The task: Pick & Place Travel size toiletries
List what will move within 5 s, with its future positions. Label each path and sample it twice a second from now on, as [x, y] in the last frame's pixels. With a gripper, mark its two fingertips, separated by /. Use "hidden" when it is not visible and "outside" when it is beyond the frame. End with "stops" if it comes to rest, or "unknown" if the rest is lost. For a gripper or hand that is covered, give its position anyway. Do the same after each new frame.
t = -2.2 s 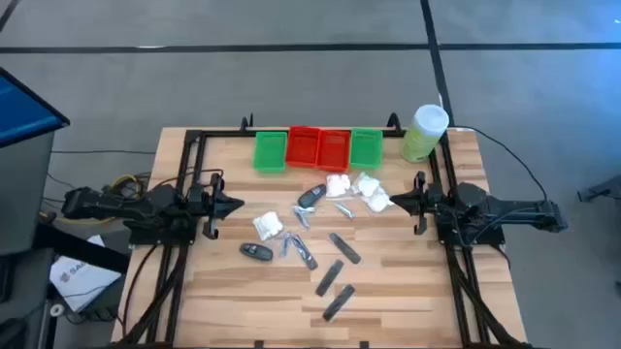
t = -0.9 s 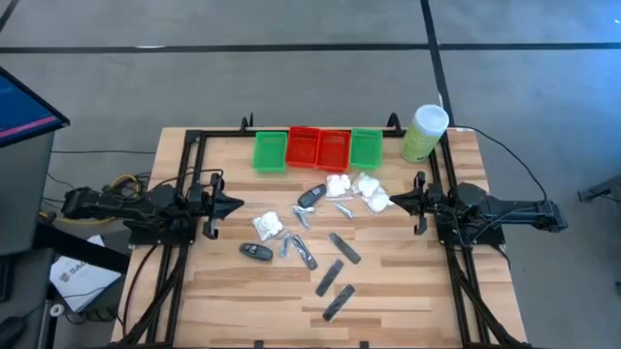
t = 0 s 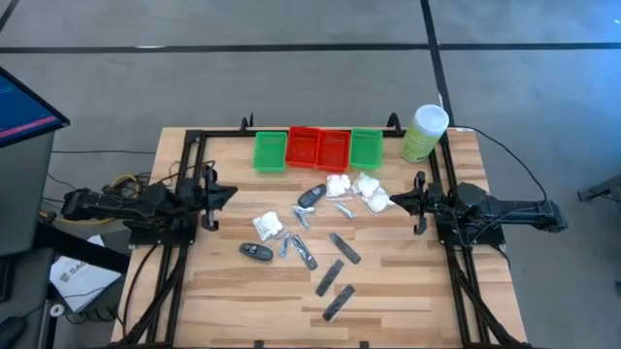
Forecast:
robot's left gripper: [237, 188]/[237, 188] [191, 166]/[191, 166] [165, 148]/[165, 148] [164, 135]/[164, 135] [205, 155]/[205, 155] [256, 166]/[256, 166] [286, 187]/[286, 187] [290, 188]/[290, 188] [290, 198]/[290, 198] [290, 179]/[290, 179] [291, 178]/[291, 179]
robot's right gripper: [390, 197]/[390, 197] [393, 190]/[393, 190] [418, 172]/[418, 172] [421, 170]/[421, 170] [438, 161]/[438, 161] [423, 161]/[423, 161] [381, 183]/[381, 183] [381, 208]/[381, 208] [387, 231]/[387, 231] [377, 217]/[377, 217] [368, 217]/[374, 210]

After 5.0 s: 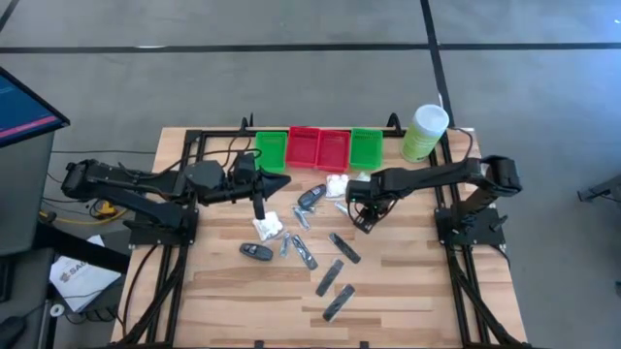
clear bag of white cotton pads: [378, 200] [378, 200] [369, 207] [357, 217] [327, 214] [312, 207] [302, 209] [295, 204] [288, 198] [287, 195] [279, 177]
robot's left gripper: [291, 178]/[291, 179] [291, 181]/[291, 182] [291, 184]/[291, 185] [295, 188]/[295, 189] [305, 201]/[305, 202] [297, 192]/[291, 200] [299, 189]/[288, 202] [299, 197]/[285, 210] [297, 200]/[283, 213] [292, 206]/[290, 207] [283, 169]/[282, 171]
robot's right gripper: [368, 217]/[374, 210] [369, 222]/[374, 215] [376, 219]/[376, 218] [370, 223]/[370, 223] [340, 217]/[340, 217] [321, 211]/[321, 211] [310, 212]/[310, 212] [301, 205]/[301, 205] [303, 194]/[303, 194] [301, 193]/[302, 191] [295, 191]/[301, 181]

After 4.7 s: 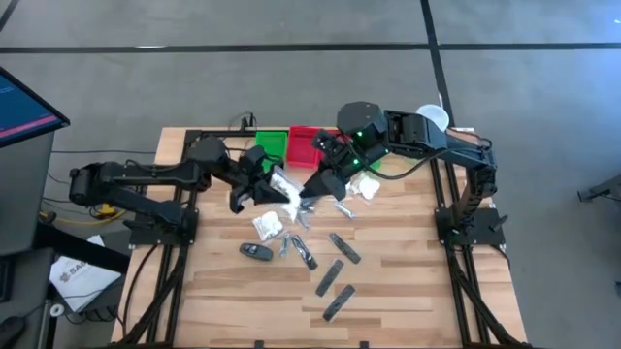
clear bag of white cotton pads: [286, 194] [274, 166] [276, 160] [278, 159] [289, 179] [303, 189] [326, 158] [358, 144] [359, 144] [337, 157] [317, 185]
robot's left gripper: [292, 195]/[290, 197] [282, 169]/[281, 170] [285, 163]/[284, 165] [288, 168]/[287, 170] [288, 171]/[286, 173] [288, 186]/[281, 194] [291, 179]/[286, 187] [288, 189]/[282, 196] [286, 184]/[280, 191] [288, 160]/[286, 166] [295, 181]/[290, 187]
robot's right gripper: [301, 199]/[302, 194] [289, 180]/[296, 170] [276, 183]/[284, 173] [278, 181]/[282, 175] [284, 184]/[285, 183] [308, 201]/[308, 200] [343, 171]/[343, 171] [362, 152]/[363, 152] [367, 153]/[368, 153] [338, 169]/[338, 169] [316, 199]/[316, 199]

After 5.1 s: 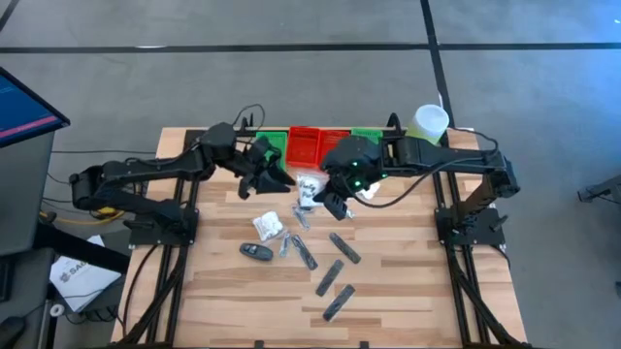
clear bag of white cotton pads: [313, 191] [312, 208] [315, 218] [315, 218] [315, 216] [306, 200] [292, 175] [277, 150] [271, 140] stops
robot's left gripper: [296, 183]/[290, 188] [297, 183]/[291, 190] [309, 200]/[302, 206] [314, 210]/[308, 215] [310, 213]/[310, 213] [296, 179]/[296, 179] [279, 139]/[279, 139] [270, 131]/[270, 131] [270, 136]/[270, 137] [264, 115]/[267, 125] [271, 107]/[278, 120]
robot's right gripper: [314, 198]/[314, 198] [316, 217]/[316, 216] [321, 230]/[321, 230] [321, 229]/[321, 229] [321, 228]/[321, 228] [314, 216]/[316, 204] [328, 210]/[328, 194] [339, 206]/[337, 189] [343, 204]/[342, 187] stops

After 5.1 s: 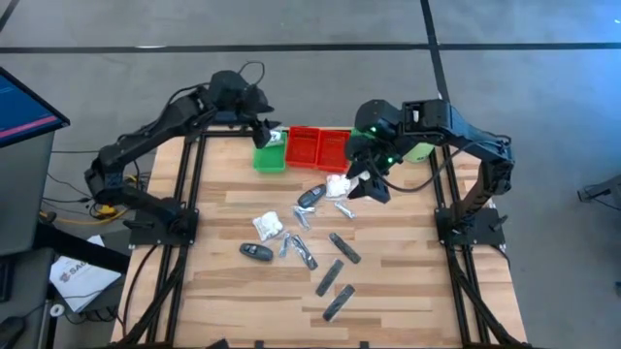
dark gray oval toiletry container: [256, 252] [256, 252] [256, 252] [256, 252] [257, 253] [258, 254] [263, 250] [273, 240] [273, 219] [271, 198] [248, 192]
robot's left gripper: [275, 112]/[281, 124] [289, 168]/[292, 178] [254, 239]/[253, 249] [251, 241]/[249, 254] [258, 249]/[255, 264] [263, 254]/[261, 269] [265, 256]/[264, 268] [277, 236]/[278, 246] [287, 204]/[284, 212] [283, 194]/[276, 202] [260, 183]/[245, 192]
robot's right gripper: [348, 196]/[347, 178] [354, 196]/[353, 179] [329, 211]/[333, 196] [313, 218]/[319, 204] [310, 221]/[317, 206] [311, 226]/[317, 212] [310, 227]/[317, 213] [310, 228]/[317, 214] [310, 236]/[314, 221] [308, 229]/[312, 215] [298, 227]/[298, 214]

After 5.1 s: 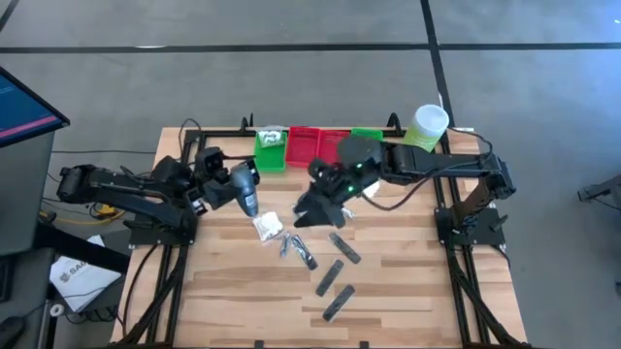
dark gray oval toiletry container: [245, 191] [249, 192] [273, 166] [290, 149] [304, 140] [301, 142] [301, 145] stops
robot's left gripper: [257, 182]/[242, 190] [263, 183]/[249, 191] [283, 161]/[278, 167] [306, 128]/[311, 134] [308, 135]/[316, 140] [298, 138]/[307, 142] [298, 141]/[307, 147] [299, 141]/[309, 149] [302, 114]/[314, 123] [302, 119]/[314, 129] [298, 175]/[306, 187]
robot's right gripper: [294, 224]/[292, 212] [287, 202]/[285, 194] [310, 213]/[314, 203] [334, 208]/[338, 196] [350, 208]/[351, 194] [351, 193]/[354, 180] [350, 189]/[354, 176] [350, 189]/[354, 176] [350, 184]/[354, 171] [351, 183]/[355, 170] [352, 196]/[354, 181]

